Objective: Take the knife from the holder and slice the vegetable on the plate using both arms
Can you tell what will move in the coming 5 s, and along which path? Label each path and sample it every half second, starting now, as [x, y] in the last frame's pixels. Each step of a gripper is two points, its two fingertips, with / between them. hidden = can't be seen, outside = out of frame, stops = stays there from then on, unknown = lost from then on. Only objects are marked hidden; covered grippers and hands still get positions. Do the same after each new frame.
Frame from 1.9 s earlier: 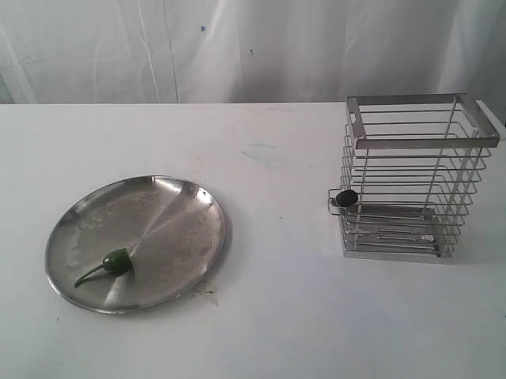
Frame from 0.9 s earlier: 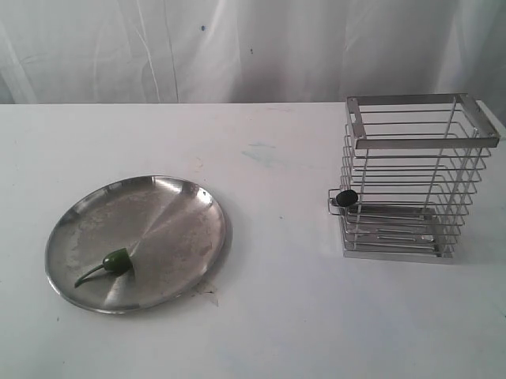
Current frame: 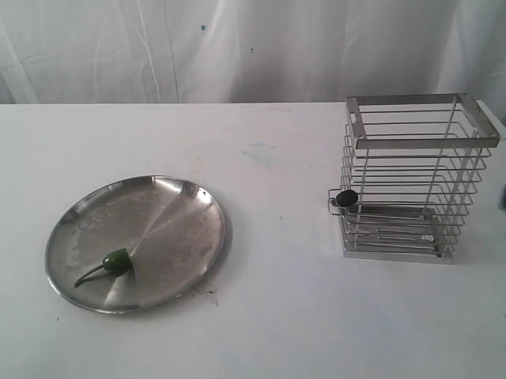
black-handled knife: [346, 200] [346, 200] [346, 200] [346, 200] hidden hidden hidden hidden hidden [361, 145] [257, 112]
robot's right gripper: [504, 200]/[504, 200] [335, 252]/[335, 252] [309, 153]/[324, 159] [348, 254]/[354, 208] [342, 225]/[338, 175] [341, 230]/[333, 182] [346, 214]/[342, 195] [362, 194]/[358, 173] [372, 182]/[370, 160] [384, 150]/[387, 124] [209, 146]/[214, 120]

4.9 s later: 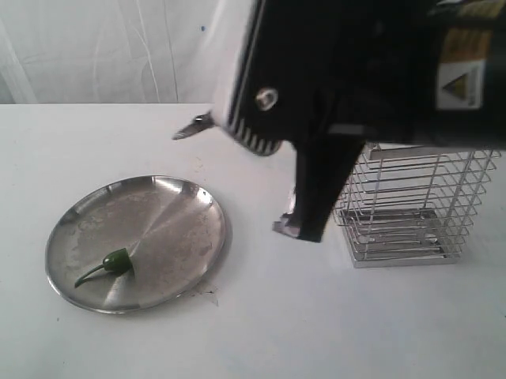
black-handled knife: [257, 112] hidden hidden [128, 271] [120, 280] [122, 287] [126, 288] stops
green chili pepper piece: [111, 264] [111, 264] [111, 264] [110, 264] [104, 265] [99, 261] stops
robot's right gripper: [232, 118]/[239, 89] [173, 213]/[173, 191] [162, 234]/[161, 213] [189, 276]/[187, 257] [197, 307]/[195, 289] [197, 316]/[199, 284] [192, 311]/[204, 264] [234, 313]/[266, 272] [167, 271]/[198, 267] [172, 306]/[208, 302] [158, 310]/[192, 310]

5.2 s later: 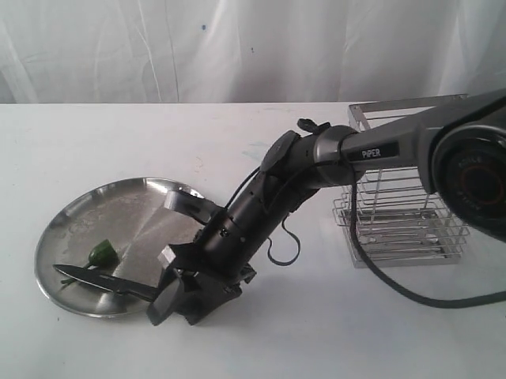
black-handled knife: [126, 288] [133, 274] [113, 257] [122, 192] [182, 211] [205, 202] [197, 196] [190, 195] [189, 194] [196, 190] [204, 176]
green chili pepper piece: [97, 258] [119, 237] [116, 255] stops
robot's left gripper: outside outside outside outside outside outside outside outside [64, 294]/[63, 298] [87, 213]/[88, 254] [103, 213]/[117, 250]
robot's right gripper: [147, 325]/[182, 325] [150, 331]/[162, 330] [118, 337]/[131, 334] [177, 268]/[193, 255] [226, 303]/[242, 289] [230, 287]/[245, 277] [228, 323]/[244, 313] [212, 298]/[228, 287] [213, 300]/[228, 290] [215, 307]/[231, 299] [242, 248]/[257, 246]

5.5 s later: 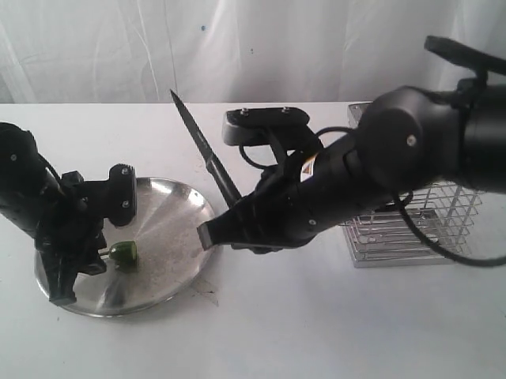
black-handled knife: [212, 162] [220, 158] [223, 159] [223, 159] [223, 159] [224, 162] [207, 185] [183, 212] hidden hidden hidden
green chili pepper piece: [117, 253] [117, 253] [118, 252] [126, 244] [131, 238] stops
robot's left gripper: [99, 243]/[103, 270] [116, 221]/[119, 265] [121, 237]/[123, 260] [128, 210]/[138, 228] [130, 224]/[139, 242] [128, 221]/[141, 246] [111, 171]/[121, 189] [46, 134]/[49, 133] [73, 143]/[76, 142] [100, 151]/[102, 151] [124, 186]/[126, 185]
robot's right gripper: [230, 246]/[245, 241] [239, 237]/[253, 233] [240, 241]/[255, 237] [240, 241]/[255, 237] [240, 240]/[254, 236] [241, 243]/[255, 239] [242, 255]/[257, 251] [171, 300]/[187, 295] [178, 307]/[194, 301] [156, 325]/[172, 318] [166, 319]/[182, 313]

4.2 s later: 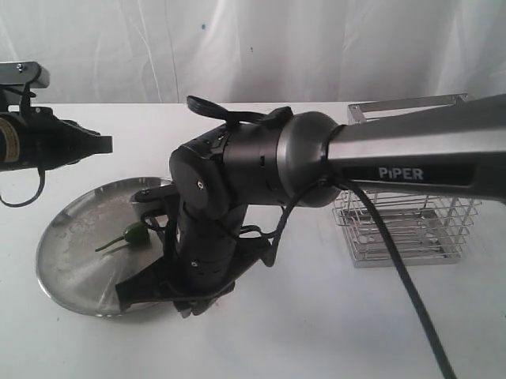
green chili pepper piece: [130, 235] [130, 235] [130, 235] [130, 235] [130, 235] [130, 235] [130, 235] [130, 235] [130, 235] [127, 231] [123, 226]
robot's left gripper: [97, 140]/[100, 140] [101, 152]/[103, 152] [137, 182]/[139, 181] [142, 177]/[144, 177] [143, 177]/[145, 177] [143, 177]/[145, 176] [139, 178]/[141, 177] [143, 186]/[145, 185] [139, 176]/[141, 176] [117, 153]/[118, 152] [120, 155]/[121, 154]
robot's right gripper: [183, 317]/[199, 310] [165, 320]/[182, 314] [165, 320]/[182, 314] [169, 325]/[186, 318] [162, 320]/[179, 314] [157, 325]/[174, 319] [156, 324]/[173, 318] [168, 315]/[184, 309] [165, 315]/[182, 310] [156, 317]/[172, 312] [156, 311]/[172, 306]

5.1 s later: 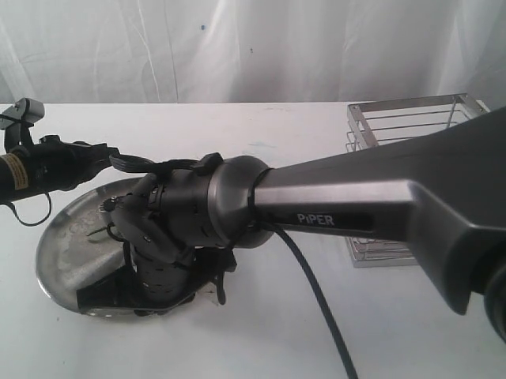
green chili pepper piece: [123, 226] [120, 224] [118, 222] [117, 221] [117, 220] [117, 219] [117, 217] [118, 218] [119, 220] stops
round steel plate: [126, 247] [126, 247] [126, 247] [126, 247] [126, 247] [126, 247] [128, 245] [131, 247] [139, 250] [146, 252] [148, 253]
robot's left gripper: [120, 155]/[121, 154] [120, 155]/[121, 154] [120, 156]/[121, 155] [127, 180]/[129, 179] [127, 178]/[128, 177] [128, 183]/[130, 181] [126, 199]/[127, 197] [125, 201]/[126, 200] [139, 192]/[140, 191] [145, 192]/[146, 191] [145, 190]/[147, 189]
robot's right gripper: [153, 309]/[169, 304] [144, 308]/[160, 302] [147, 298]/[162, 291] [150, 297]/[165, 290] [154, 293]/[168, 286] [154, 291]/[168, 284] [155, 292]/[169, 285] stops

